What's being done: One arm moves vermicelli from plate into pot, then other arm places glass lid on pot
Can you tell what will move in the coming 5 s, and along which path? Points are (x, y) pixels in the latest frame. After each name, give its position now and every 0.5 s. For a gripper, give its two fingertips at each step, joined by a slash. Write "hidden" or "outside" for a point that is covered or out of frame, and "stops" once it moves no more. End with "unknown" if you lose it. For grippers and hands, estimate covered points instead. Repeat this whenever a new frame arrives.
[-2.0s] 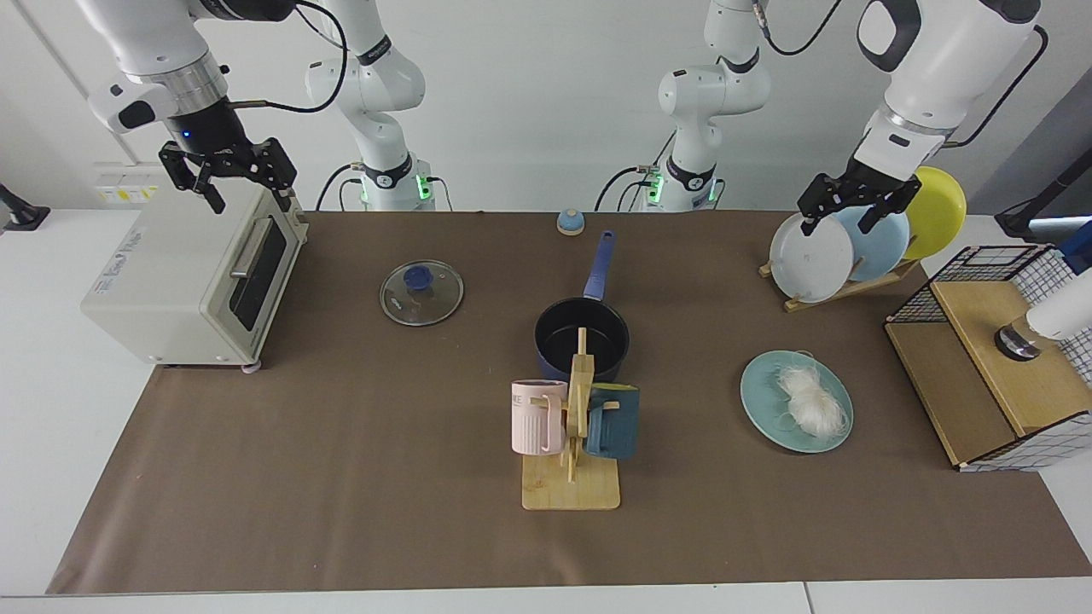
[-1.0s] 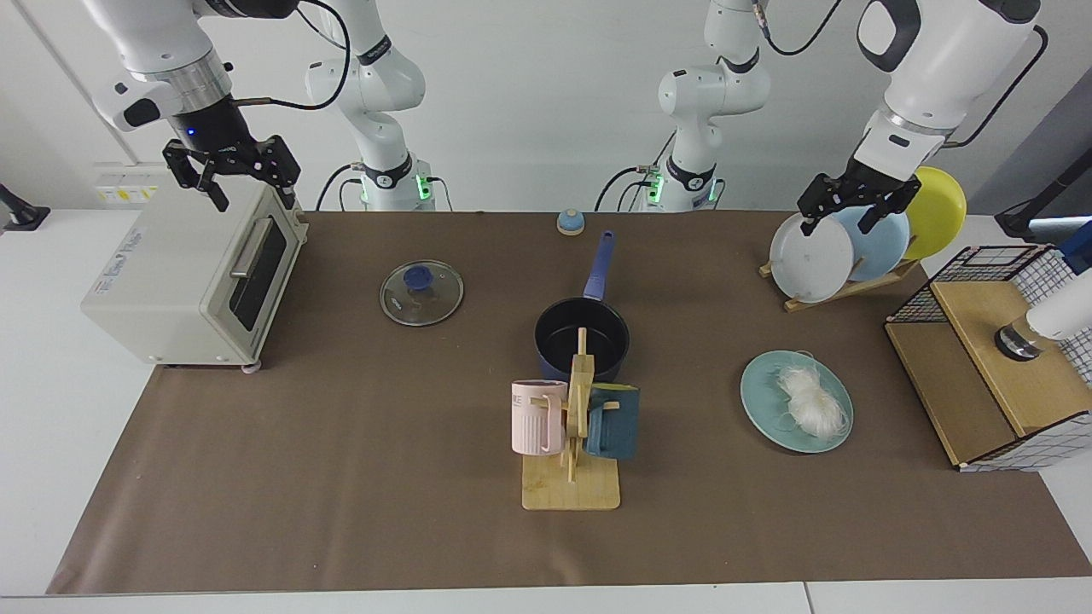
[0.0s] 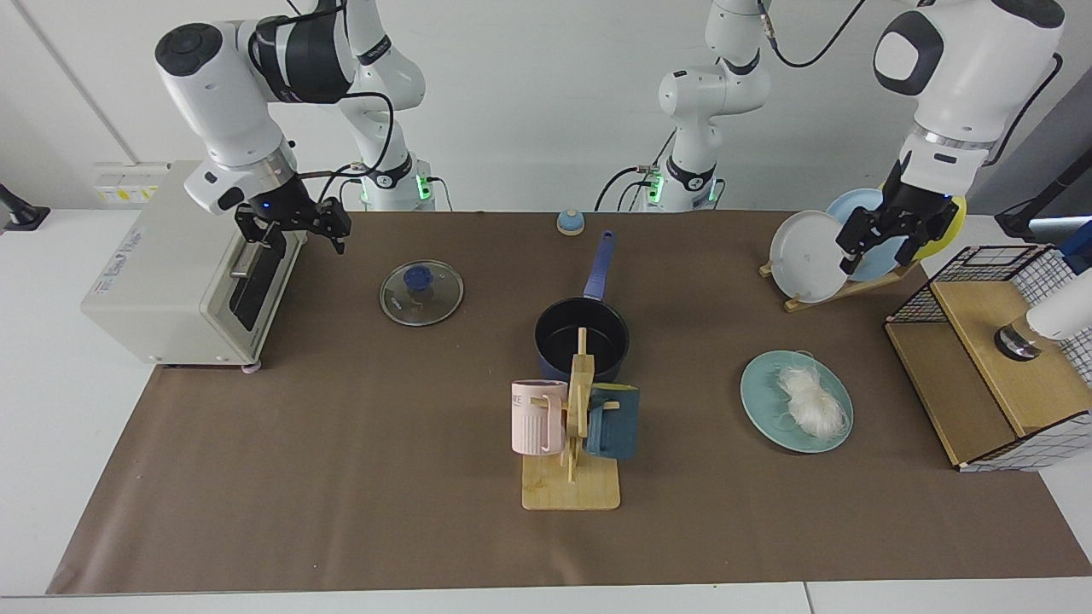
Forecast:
white vermicelli bundle: (810, 401) (810, 401) (810, 401) (812, 401) (810, 390) (752, 346) (628, 325) (602, 333) (581, 347) stops
robot's left gripper: (848, 270)/(898, 262) (837, 363)/(879, 347) (809, 402)/(847, 385) (790, 414)/(822, 401) (800, 402)/(818, 396) (718, 333)/(740, 329) (600, 322)/(621, 323) (567, 343)/(587, 345) (563, 346)/(599, 348) (644, 308)/(696, 309) (770, 267)/(825, 264)
robot's right gripper: (287, 255)/(340, 252) (339, 273)/(388, 272) (384, 268)/(430, 270) (387, 275)/(430, 276) (389, 278)/(431, 281) (399, 281)/(442, 282) (401, 282)/(443, 283) (409, 287)/(436, 288) (408, 284)/(429, 285) (392, 273)/(413, 274) (445, 260)/(468, 262)

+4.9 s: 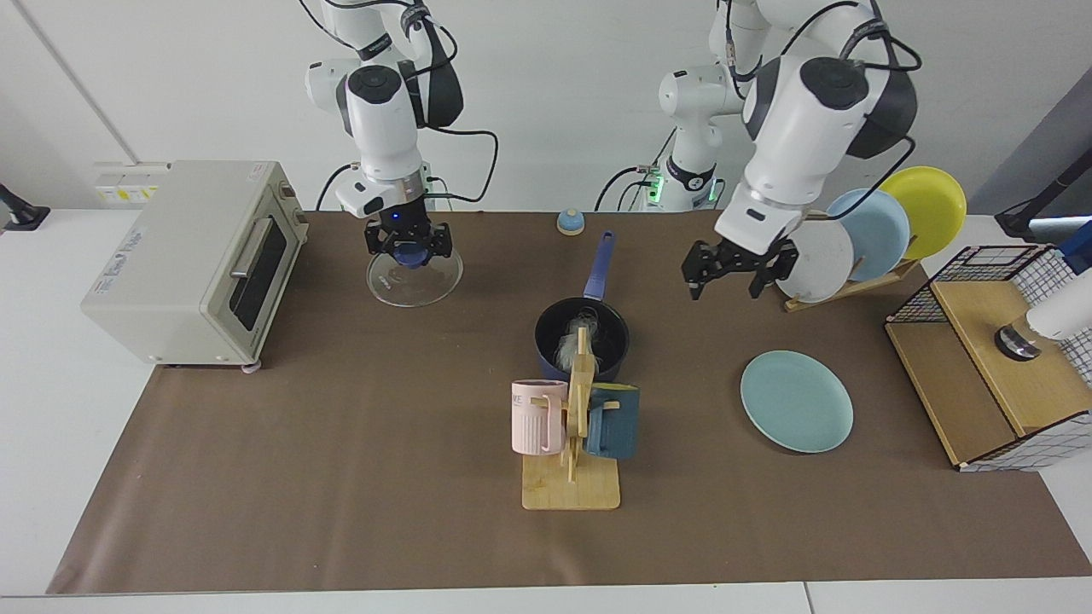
glass lid with blue knob: (415, 275) (502, 276) (571, 306) (578, 322) (581, 330) stops
robot's left gripper: (756, 272)/(812, 269) (797, 267)/(850, 262) (785, 266)/(837, 263) stops
robot's right gripper: (435, 260)/(457, 262) (493, 268)/(516, 271) (562, 299)/(584, 304) (570, 323)/(592, 329) (573, 328)/(594, 334) (575, 329)/(596, 335) (575, 331)/(596, 337) (573, 327)/(594, 334) (562, 321)/(604, 334) (538, 292)/(591, 303) (417, 275)/(470, 283)

